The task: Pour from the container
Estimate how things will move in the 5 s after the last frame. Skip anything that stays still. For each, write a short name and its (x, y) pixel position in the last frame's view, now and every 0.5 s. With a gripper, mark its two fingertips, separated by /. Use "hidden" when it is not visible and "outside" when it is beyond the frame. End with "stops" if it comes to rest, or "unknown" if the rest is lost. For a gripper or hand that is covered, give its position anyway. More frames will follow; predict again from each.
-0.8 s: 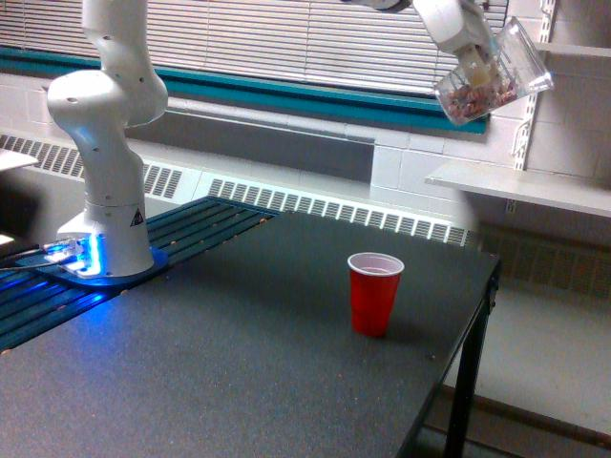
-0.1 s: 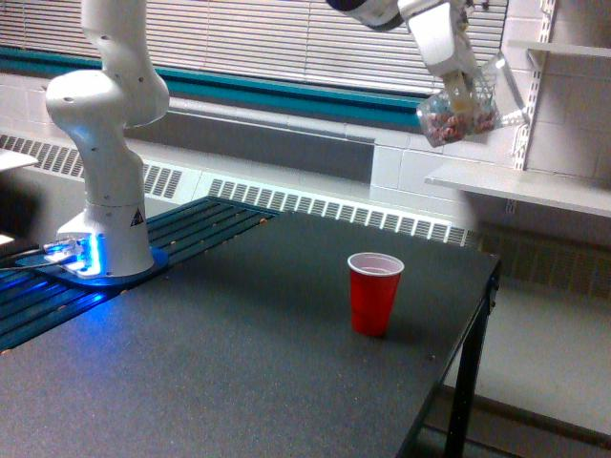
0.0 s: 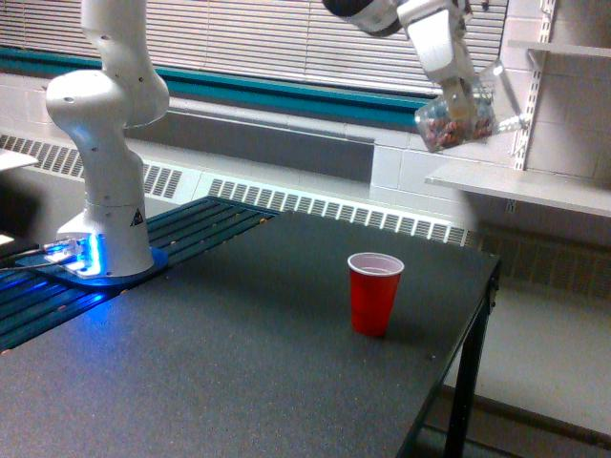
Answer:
clear plastic container: (469, 110) (442, 153) (405, 174) (369, 194) (348, 207) (339, 214) (337, 217) stops
small reddish beans: (455, 131) (431, 171) (394, 191) (358, 207) (337, 219) (328, 224) (325, 226) (327, 228) (329, 230) (354, 248) hidden
gripper: (464, 120)/(465, 120) (440, 161)/(441, 161) (408, 181)/(409, 181) (368, 201)/(369, 200) (347, 213)/(347, 212) (337, 218)/(338, 217) (337, 222)/(337, 221) (336, 226)/(336, 225) (335, 223)/(335, 222) stops

